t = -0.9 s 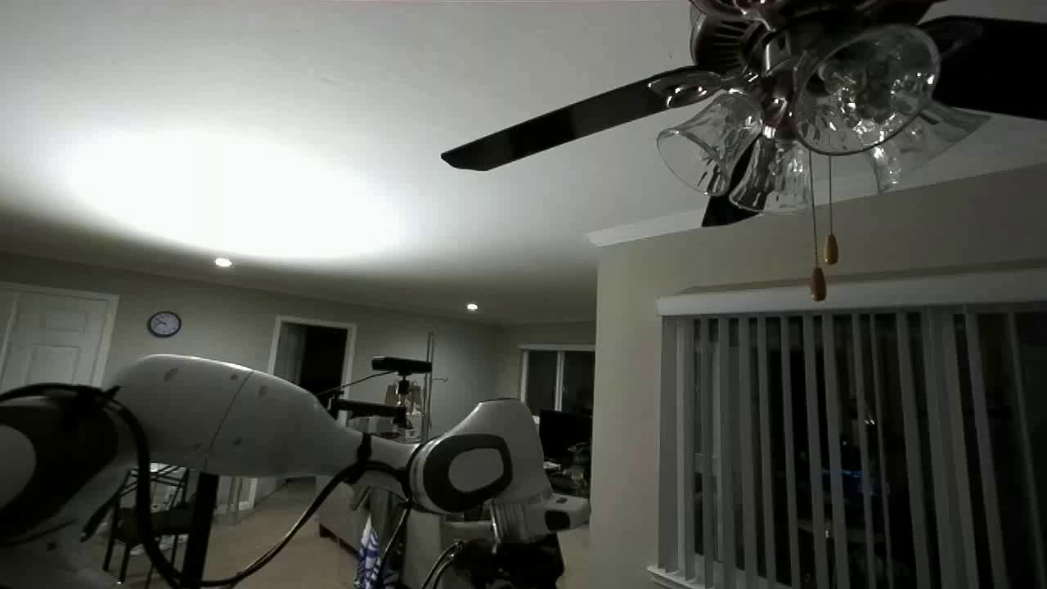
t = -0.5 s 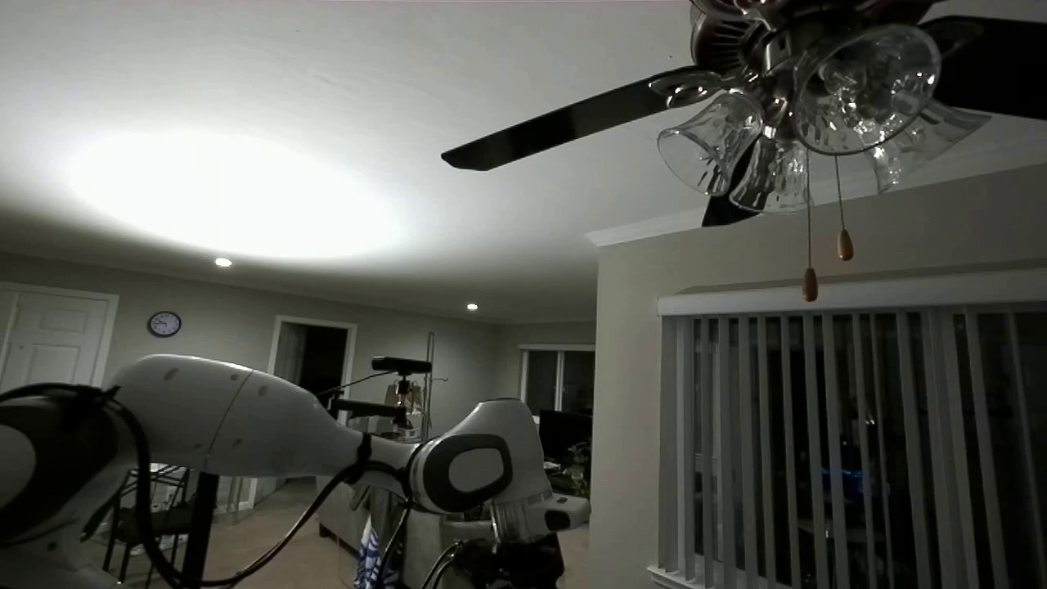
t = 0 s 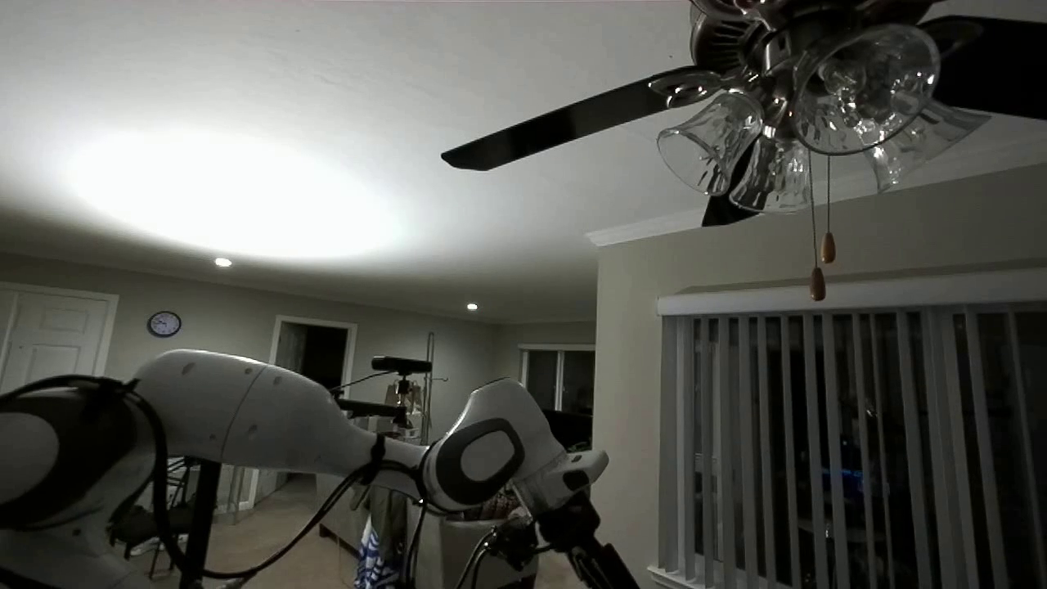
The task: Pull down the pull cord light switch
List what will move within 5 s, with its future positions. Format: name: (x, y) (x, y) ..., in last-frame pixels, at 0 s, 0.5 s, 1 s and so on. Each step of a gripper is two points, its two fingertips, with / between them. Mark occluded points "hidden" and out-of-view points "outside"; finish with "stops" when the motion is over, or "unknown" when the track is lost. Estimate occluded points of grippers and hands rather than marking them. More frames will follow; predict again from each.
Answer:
gripper: outside (711, 534)/(686, 526) (748, 440)/(726, 439) (752, 399)/(729, 401) (752, 395)/(729, 396) (772, 317)/(760, 317) (781, 272)/(775, 275) (774, 271)/(772, 274) (775, 271)/(772, 274) (779, 274)/(776, 276) (781, 309)/(773, 310)

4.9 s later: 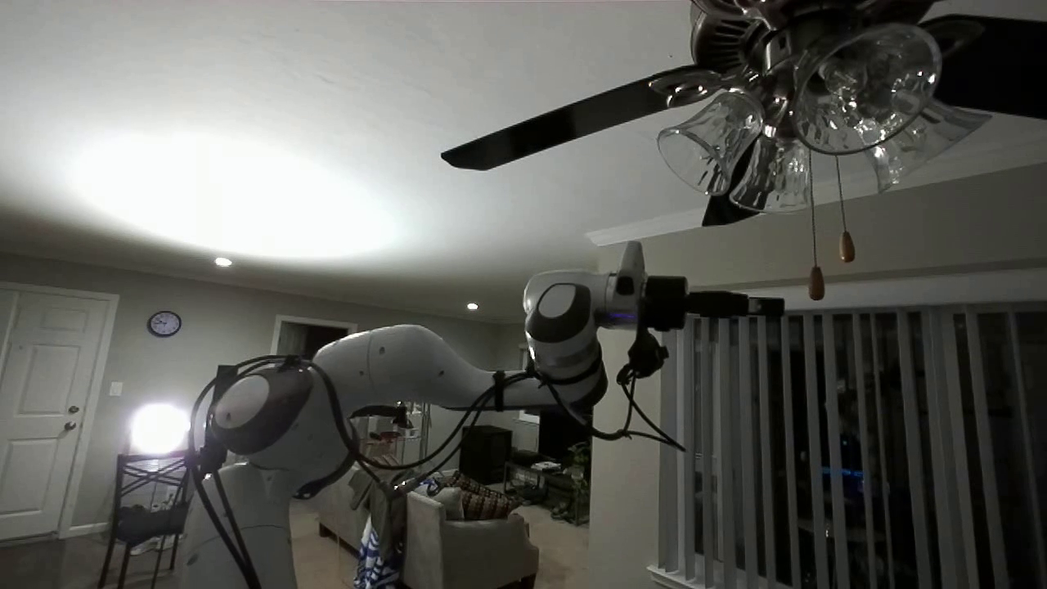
wooden pull cord knob: (816, 283) (813, 285) (814, 283) (813, 285) (814, 283) (813, 285) (814, 285) (815, 285) (821, 290) (830, 291) (867, 236)
gripper: (783, 309)/(776, 309) (768, 289)/(761, 293) (766, 272)/(760, 279) (766, 273)/(760, 281) (769, 288)/(763, 296) (806, 287)/(801, 294) (815, 282)/(812, 288) (825, 285)/(824, 287) (833, 291)/(832, 292) (843, 293)/(842, 294) (854, 323)/(852, 325)

